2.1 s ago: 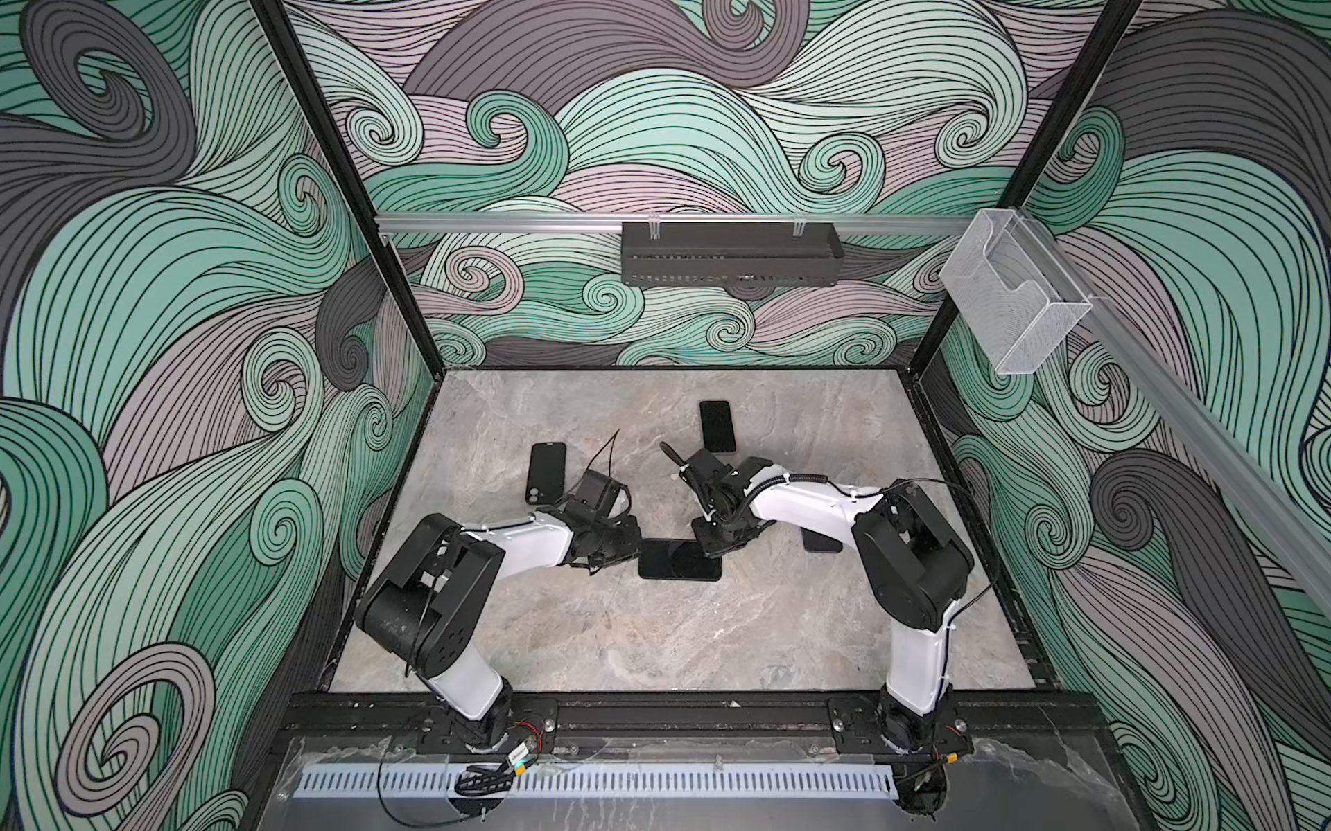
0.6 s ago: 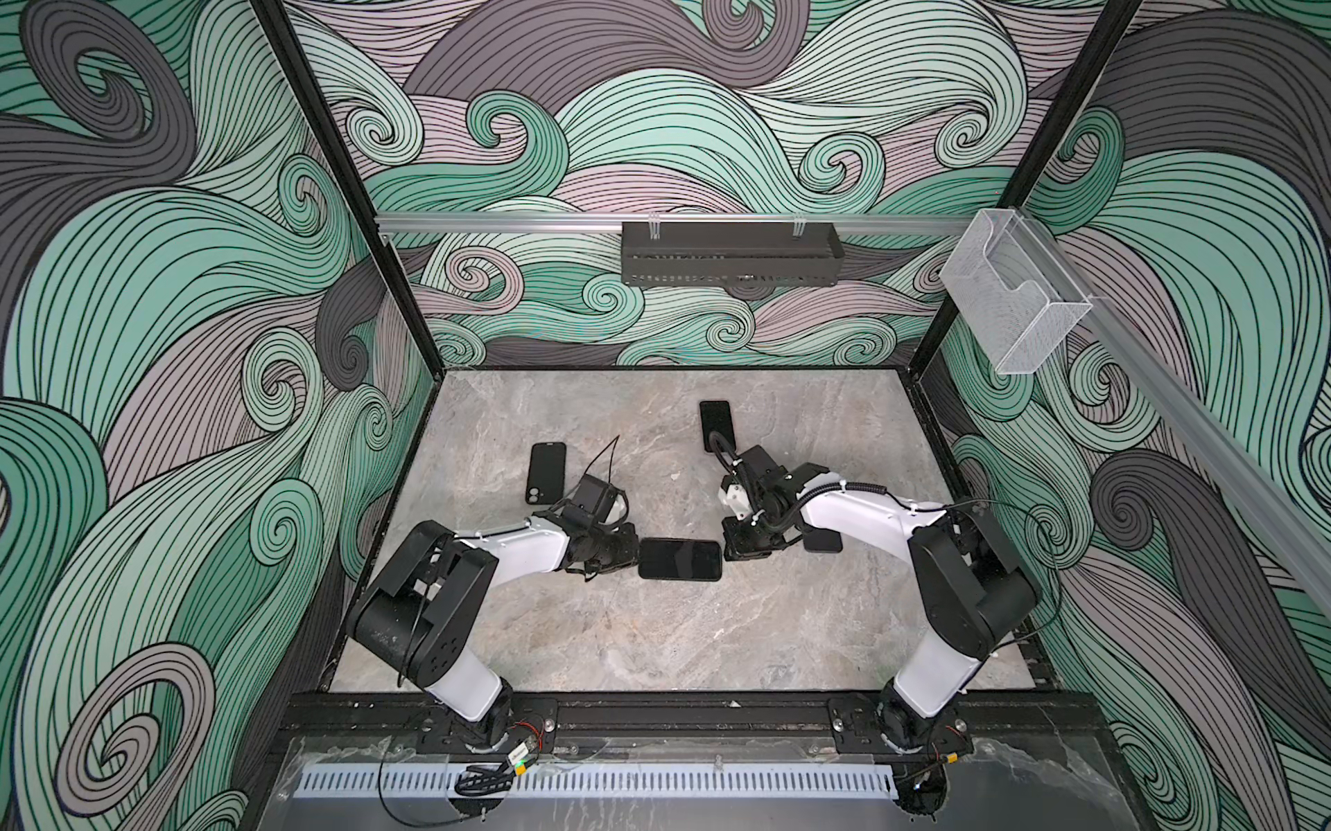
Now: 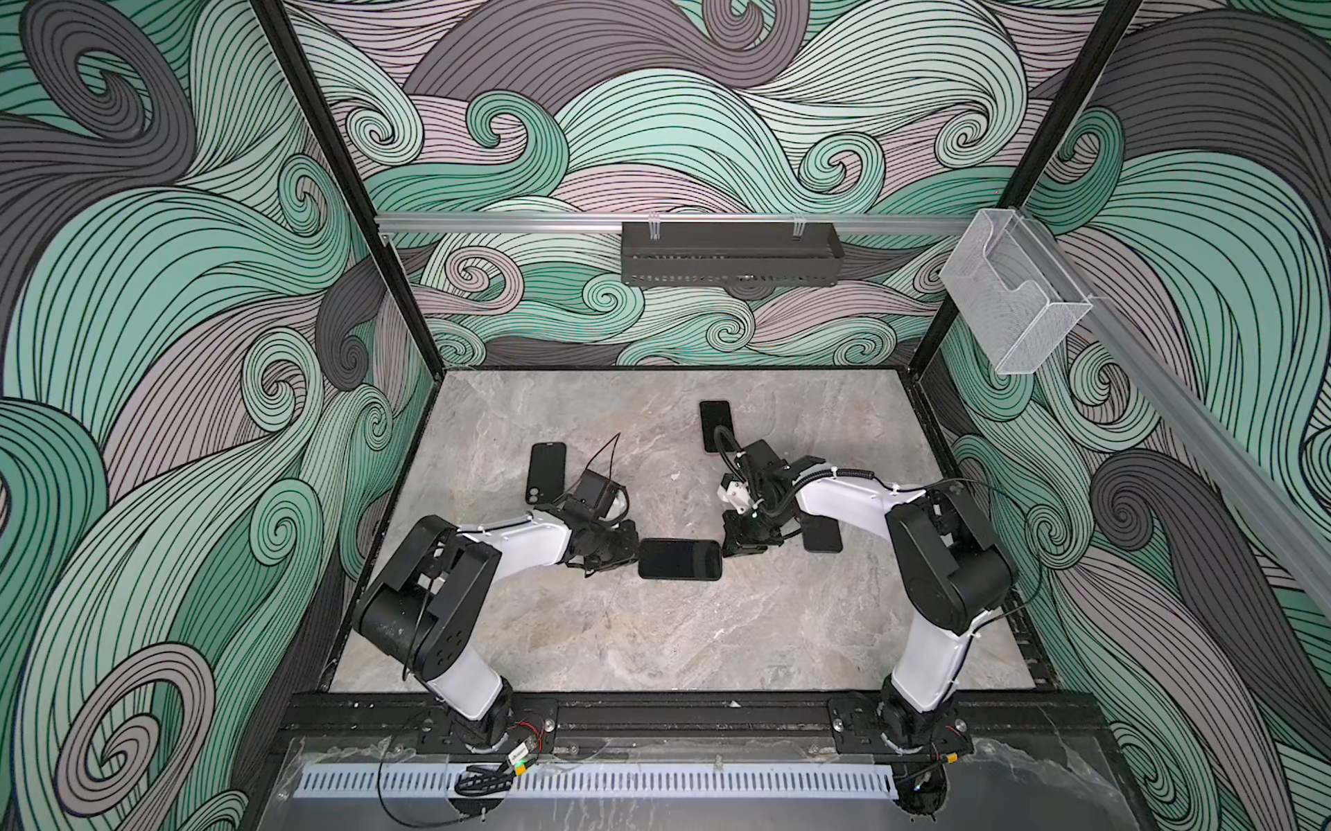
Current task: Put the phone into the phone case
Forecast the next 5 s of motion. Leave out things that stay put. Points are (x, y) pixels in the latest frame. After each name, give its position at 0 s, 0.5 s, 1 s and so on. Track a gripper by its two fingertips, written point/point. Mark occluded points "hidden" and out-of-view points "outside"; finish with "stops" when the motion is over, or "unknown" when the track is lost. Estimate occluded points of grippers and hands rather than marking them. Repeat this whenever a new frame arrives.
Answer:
robot's left gripper: (635, 557)/(643, 555) (637, 555)/(644, 553) (637, 555)/(643, 553) (636, 554)/(642, 552) (635, 553)/(641, 551) (634, 553)/(641, 551) (633, 552)/(639, 550) (604, 564)/(624, 559) (558, 555)/(605, 541) (512, 569)/(564, 546) (506, 572)/(558, 548)
robot's right gripper: (724, 554)/(728, 554) (722, 552)/(726, 552) (721, 547)/(725, 547) (717, 549)/(722, 549) (713, 550)/(716, 550) (712, 556)/(716, 556) (710, 557)/(718, 555) (715, 561)/(734, 550) (688, 563)/(713, 523) (674, 582)/(684, 536) (677, 585)/(683, 541)

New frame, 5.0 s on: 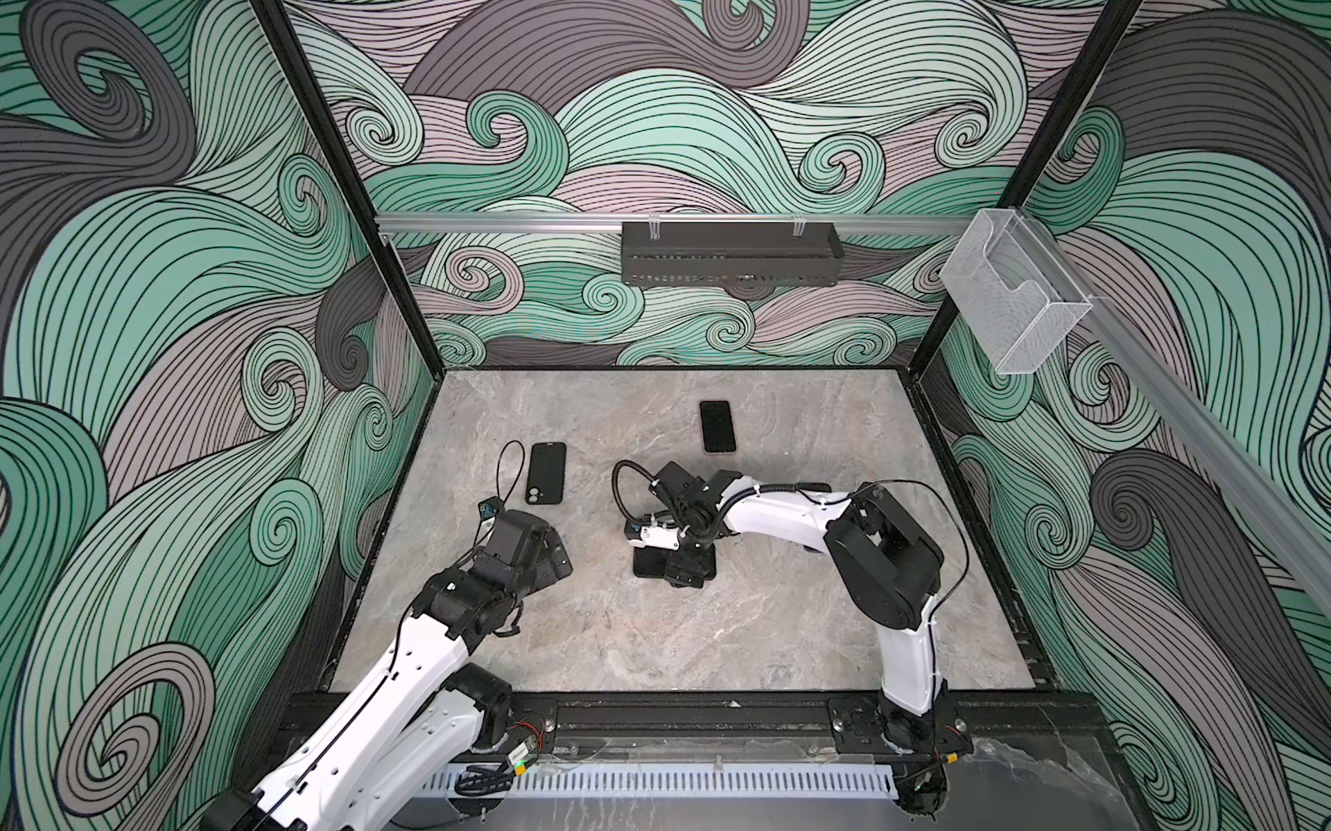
black phone in case: (674, 559) (674, 559) (681, 534) (713, 476) (751, 428) stops
robot's left gripper: (506, 572)/(558, 548) (504, 572)/(557, 548) (509, 567)/(561, 546) (520, 563)/(571, 546) (527, 557)/(578, 542) (529, 556)/(580, 542) (530, 557)/(581, 543) (531, 556)/(583, 542) (526, 558)/(579, 544) (518, 530)/(567, 513) (514, 482)/(545, 471)
robot's right gripper: (677, 585)/(683, 541) (681, 578)/(685, 543) (678, 563)/(692, 532) (704, 490)/(732, 473) (736, 435)/(769, 430) (742, 423)/(774, 422) (744, 429)/(775, 429) (743, 430)/(774, 431) (741, 429)/(775, 431) (742, 414)/(784, 416) (757, 454)/(799, 452)

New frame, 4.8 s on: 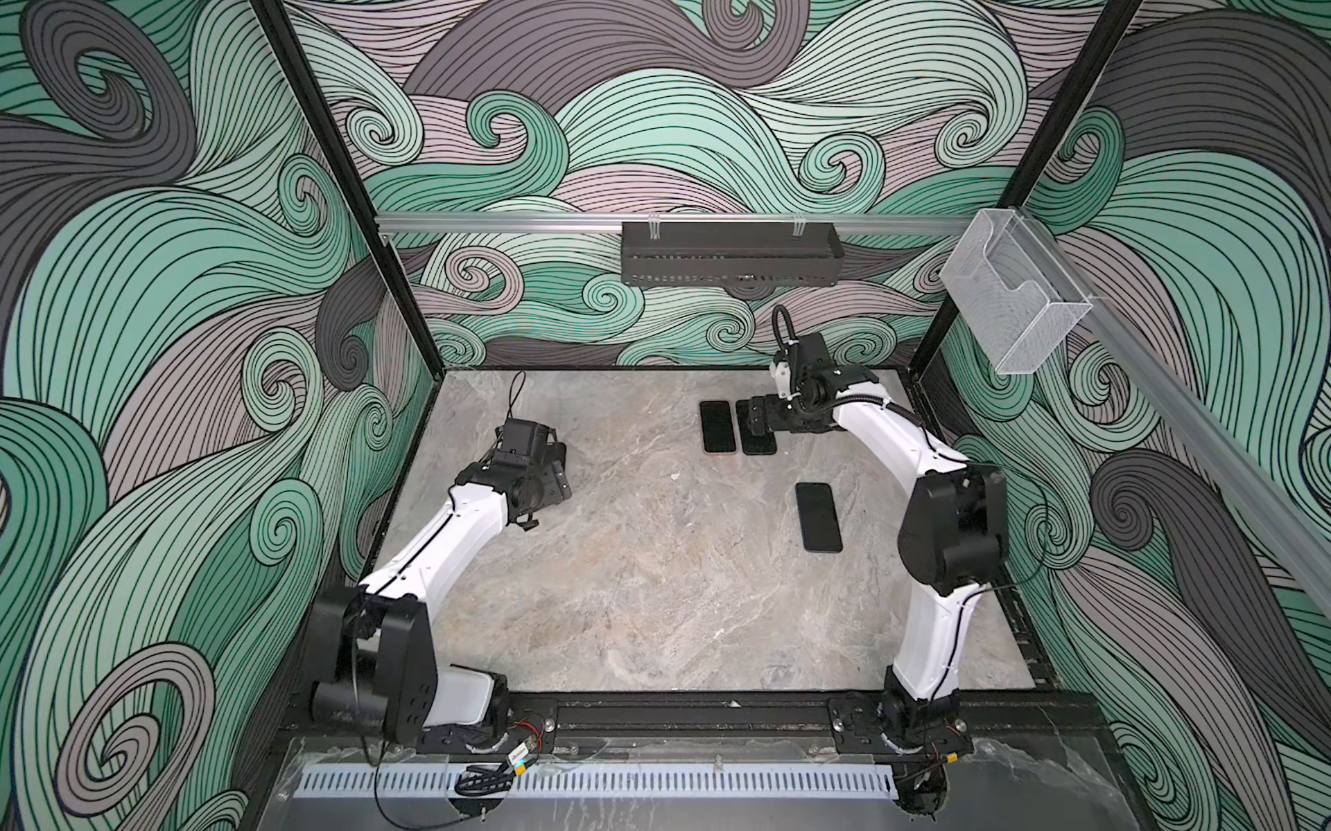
black phone case: (545, 472) (545, 472) (545, 472) (545, 471) (553, 469) (597, 465) (645, 482) (666, 516) (687, 550) (692, 560) (691, 561)
robot's left gripper: (513, 502)/(556, 485) (516, 463)/(542, 454) (516, 477)/(534, 471) (525, 478)/(533, 475) (532, 478)/(533, 478) (582, 459)/(583, 459) (641, 469)/(641, 470) (687, 521)/(687, 522) (691, 539)/(691, 541) stops
robot's right gripper: (751, 424)/(795, 423) (755, 482)/(798, 478) (762, 502)/(805, 497) (768, 503)/(811, 498) (778, 507)/(824, 501) (791, 509)/(840, 506) (797, 515)/(847, 513) (809, 521)/(861, 525) stops

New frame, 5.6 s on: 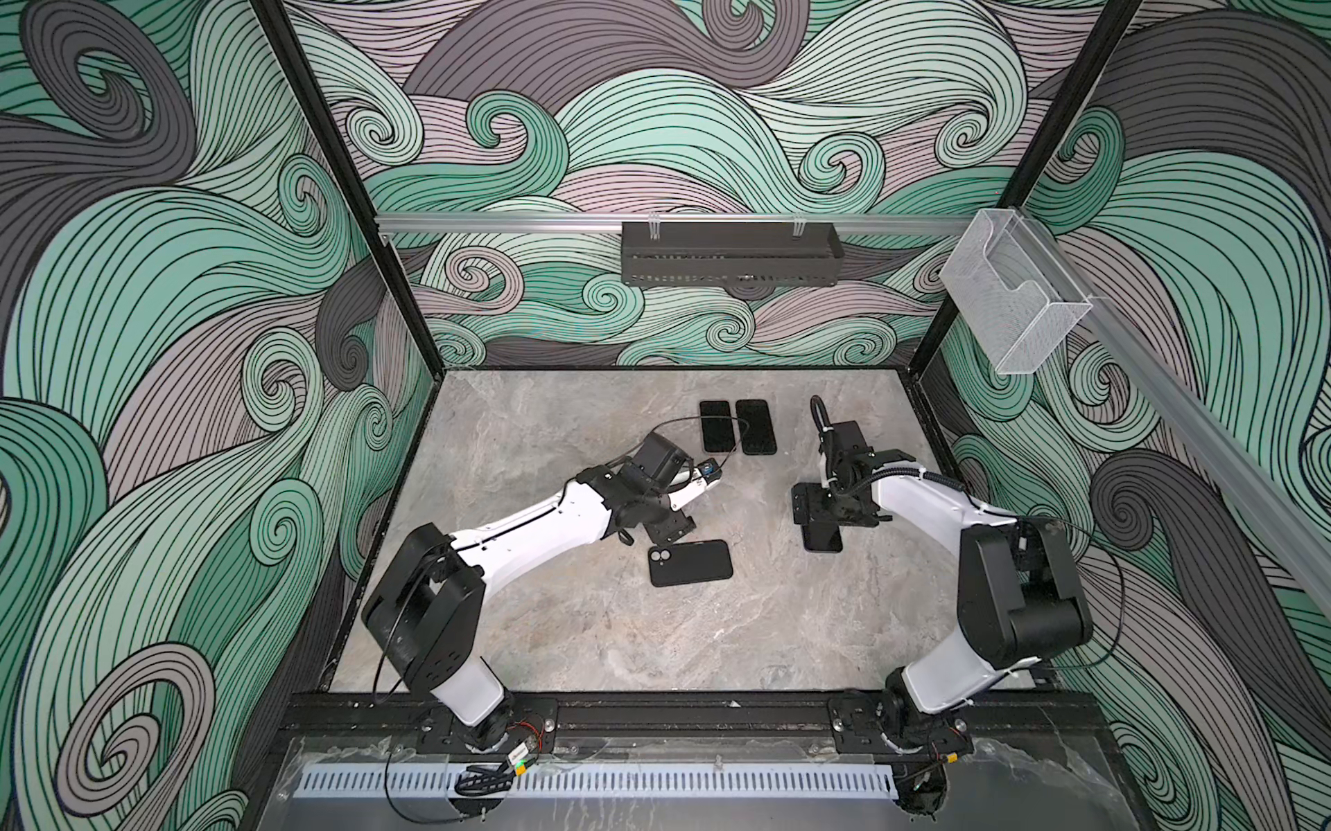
black smartphone: (819, 515) (819, 515) (819, 515) (811, 510) (796, 501) (774, 497) (730, 506) (711, 512) (708, 507) (701, 498) (686, 479)
robot's left gripper: (669, 493)/(688, 526) (611, 471)/(657, 502) (573, 478)/(627, 491) (561, 482)/(617, 489) (579, 492)/(633, 497) (632, 492)/(676, 500) (669, 501)/(699, 505) (687, 500)/(698, 499) (686, 496)/(690, 495) (683, 492)/(685, 492) (660, 477)/(662, 476)
robot's right gripper: (797, 516)/(847, 518) (797, 520)/(841, 522) (800, 519)/(837, 520) (802, 519)/(836, 520) (799, 505)/(834, 507) (755, 504)/(786, 496) (715, 522)/(742, 501) (695, 531)/(720, 502) (694, 525)/(719, 496) (696, 536)/(730, 496) (712, 505)/(742, 493)

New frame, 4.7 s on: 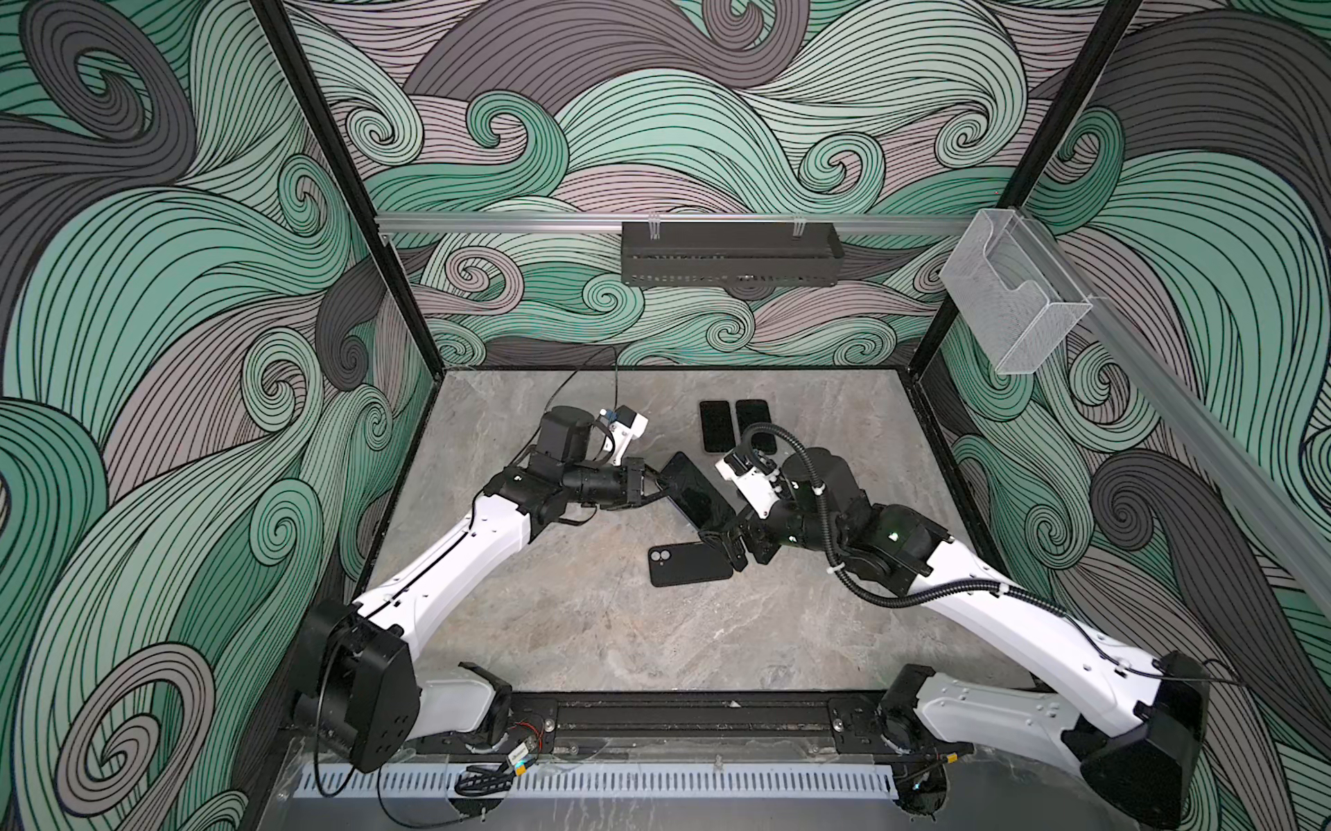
black smartphone: (699, 494) (678, 470) (682, 445) (684, 436) (687, 427) (690, 423) (698, 442) (703, 471) (703, 517) (701, 546) (695, 548)
robot's left gripper: (673, 487)/(675, 487) (653, 468)/(655, 467) (654, 445)/(655, 444) (655, 435)/(656, 434) (653, 427)/(654, 427) (655, 426)/(655, 424) (643, 453)/(653, 446) (614, 506)/(643, 496) (593, 560)/(631, 546) (608, 573)/(644, 562) (634, 568)/(660, 562)
robot's right gripper: (701, 535)/(737, 496) (715, 491)/(736, 489) (714, 461)/(726, 465) (714, 447)/(717, 451) (717, 438)/(717, 440) (719, 434)/(719, 435) (722, 446)/(722, 446) (738, 477)/(741, 478) (731, 529)/(734, 530) (724, 542)/(726, 543) (719, 543)/(722, 543)

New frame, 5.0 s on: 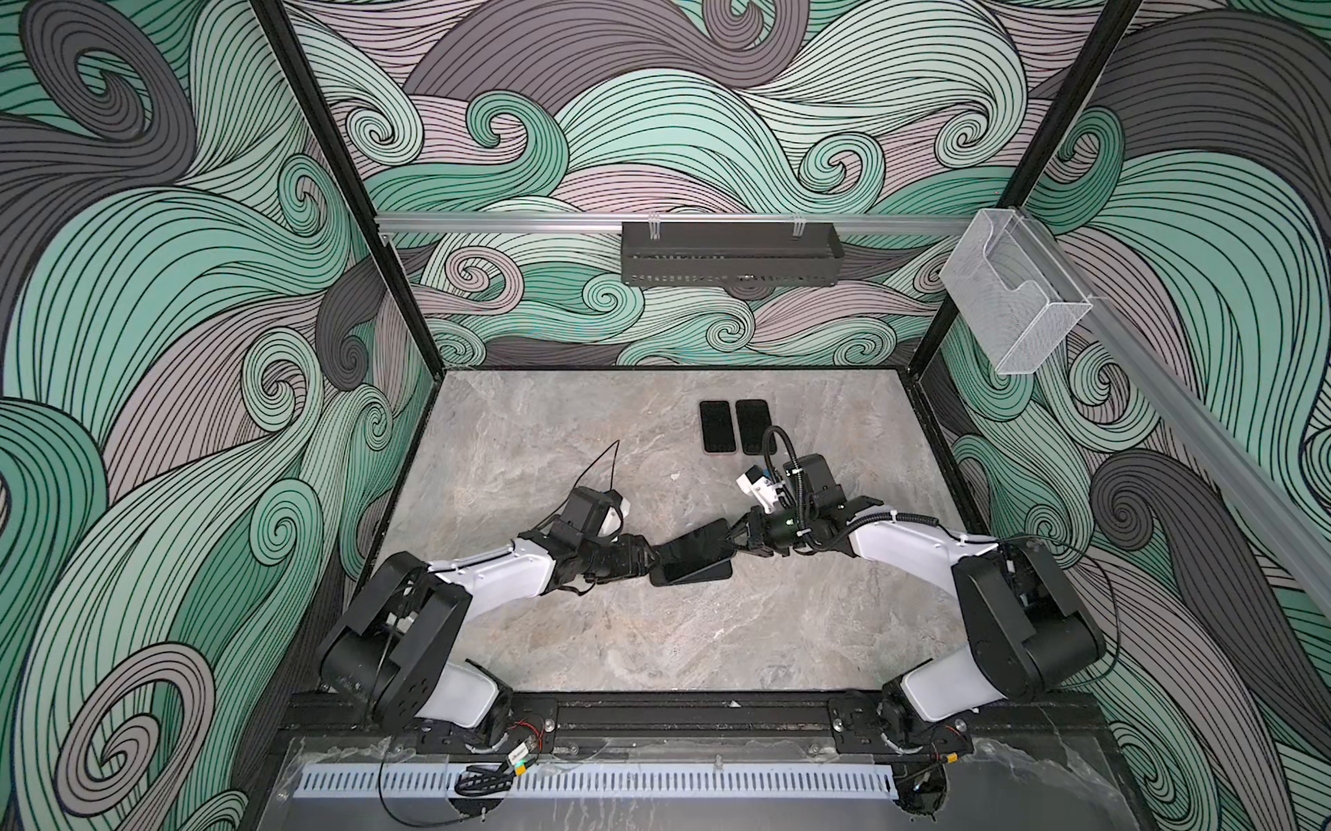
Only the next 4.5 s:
robot's right gripper: (719, 543)/(722, 543) (716, 546)/(718, 547) (713, 547)/(715, 548) (712, 547)/(714, 548) (716, 555)/(721, 557) (720, 564)/(732, 568) (733, 570)/(747, 571) stops

